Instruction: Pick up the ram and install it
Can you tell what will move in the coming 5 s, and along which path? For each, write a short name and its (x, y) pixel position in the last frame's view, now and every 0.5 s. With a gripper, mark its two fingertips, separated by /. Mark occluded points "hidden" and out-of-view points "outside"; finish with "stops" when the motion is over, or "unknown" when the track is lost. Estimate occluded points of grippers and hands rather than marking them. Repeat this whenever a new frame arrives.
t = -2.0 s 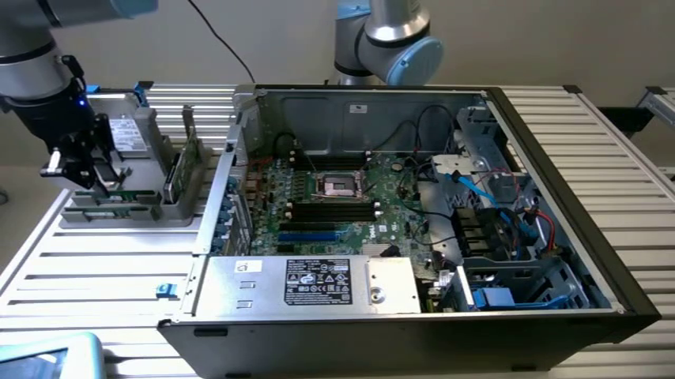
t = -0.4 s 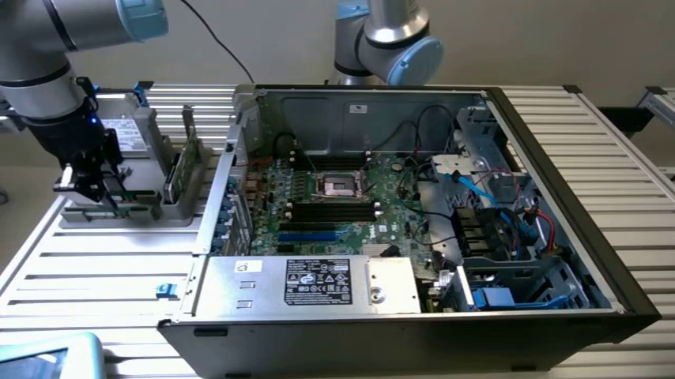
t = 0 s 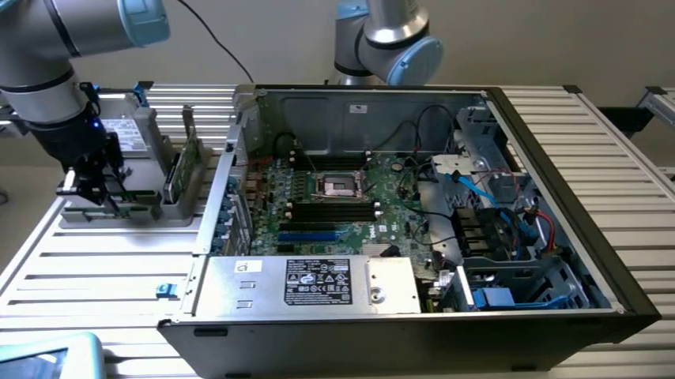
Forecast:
green RAM stick: (108, 211) (108, 211) (108, 211) (108, 211) (108, 211) (108, 211) (108, 211) (106, 208) (104, 204) (101, 199) (97, 194)
gripper: (120, 196)/(112, 211) (122, 199)/(114, 214) (123, 201)/(115, 216) (123, 202)/(116, 217) (124, 203)/(116, 218) (122, 208)/(119, 214) (121, 210)/(120, 212) (120, 209)/(119, 211) (118, 205)/(117, 207) (115, 199)/(114, 201) (111, 192)/(110, 194)

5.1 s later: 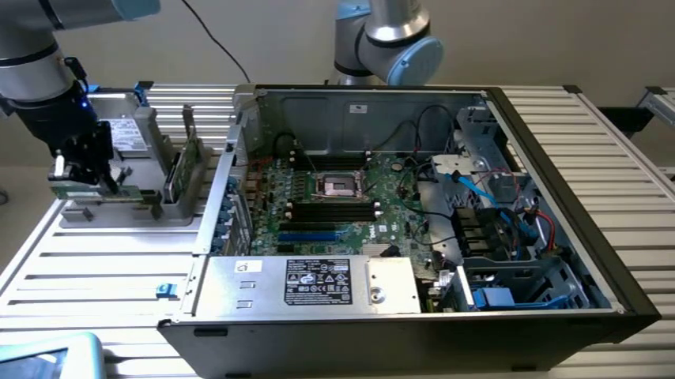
green RAM stick: (96, 193) (93, 186) (88, 178) (82, 168) (77, 158) (73, 147) (77, 138) (84, 128) (91, 119) (105, 112) (120, 106)
gripper: (110, 191)/(109, 192) (106, 183)/(105, 185) (104, 177)/(103, 179) (97, 166)/(96, 168) (91, 154)/(90, 156) (90, 145)/(88, 147) (91, 134)/(90, 136) (100, 125)/(98, 126) (111, 116)/(110, 118) (125, 108)/(124, 110) (141, 103)/(140, 105)

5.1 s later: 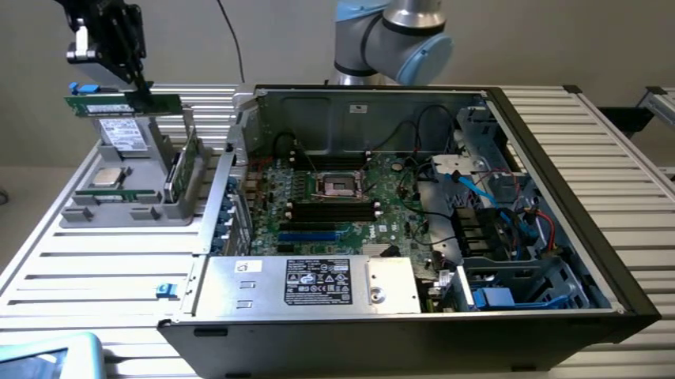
green RAM stick: (123, 105) (143, 105) (162, 104) (181, 104) (200, 104) (218, 104) (237, 104) (256, 105) (274, 105) (292, 105) (295, 102)
gripper: (144, 103)/(143, 105) (163, 103)/(162, 104) (182, 102)/(181, 104) (201, 102)/(200, 104) (220, 102)/(219, 104) (238, 102)/(238, 104) (257, 102)/(257, 104) (275, 103)/(275, 105) (294, 103)/(294, 105) (310, 103)/(310, 105) (315, 100)/(315, 102)

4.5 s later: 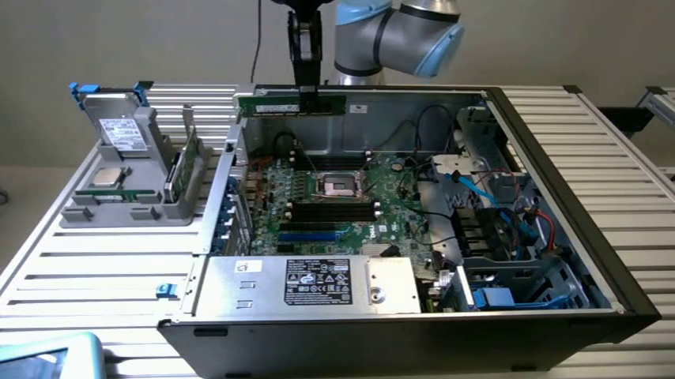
green RAM stick: (292, 105) (295, 102) (297, 98) (300, 95) (303, 94) (307, 94) (308, 95) (308, 95) (308, 95) (311, 96) (314, 101)
gripper: (310, 103)/(310, 105) (315, 100)/(315, 102) (316, 95)/(316, 97) (316, 92)/(316, 93) (316, 92)/(316, 93) (323, 92)/(323, 94) (323, 93)/(323, 94) (323, 92)/(323, 94) (323, 93)/(323, 94) (325, 94)/(325, 95) (328, 98)/(328, 100)

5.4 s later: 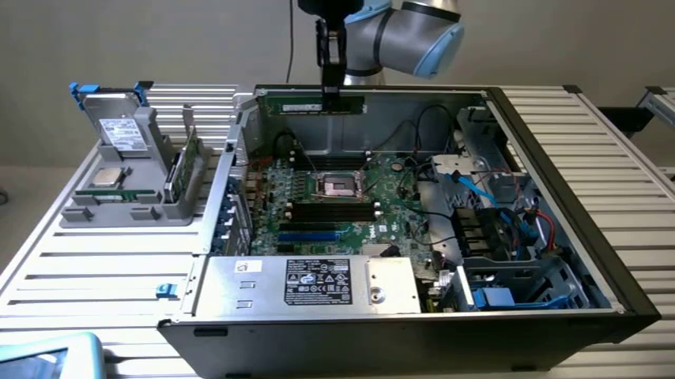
green RAM stick: (316, 105) (319, 108) (321, 110) (323, 112) (324, 117) (325, 121) (326, 125) (327, 129) (328, 134) (328, 140) (329, 146)
gripper: (331, 103)/(331, 105) (335, 107)/(336, 109) (336, 108)/(336, 109) (337, 111)/(338, 113) (338, 115)/(338, 117) (340, 119)/(340, 121) (340, 122)/(341, 124) (341, 127)/(341, 129) (342, 133)/(342, 135) (344, 138)/(344, 140) (344, 144)/(344, 145)

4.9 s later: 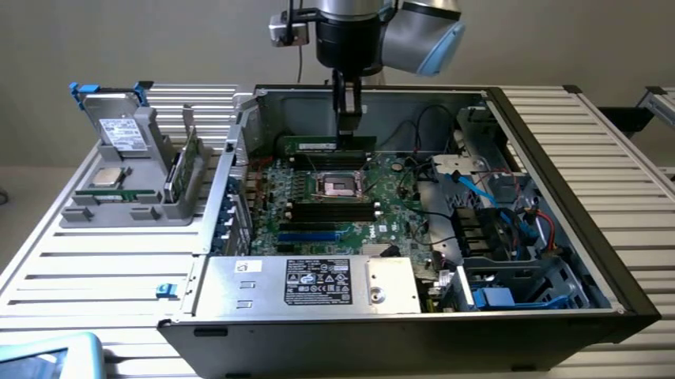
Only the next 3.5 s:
green RAM stick: (329, 144) (330, 151) (331, 157) (331, 163) (332, 168) (333, 172) (334, 175) (335, 179)
gripper: (344, 142)/(344, 144) (344, 149)/(344, 151) (344, 156)/(345, 158) (345, 161)/(345, 163) (346, 166)/(346, 168) (346, 170)/(347, 172) (347, 174)/(347, 175) (348, 177)/(349, 179)

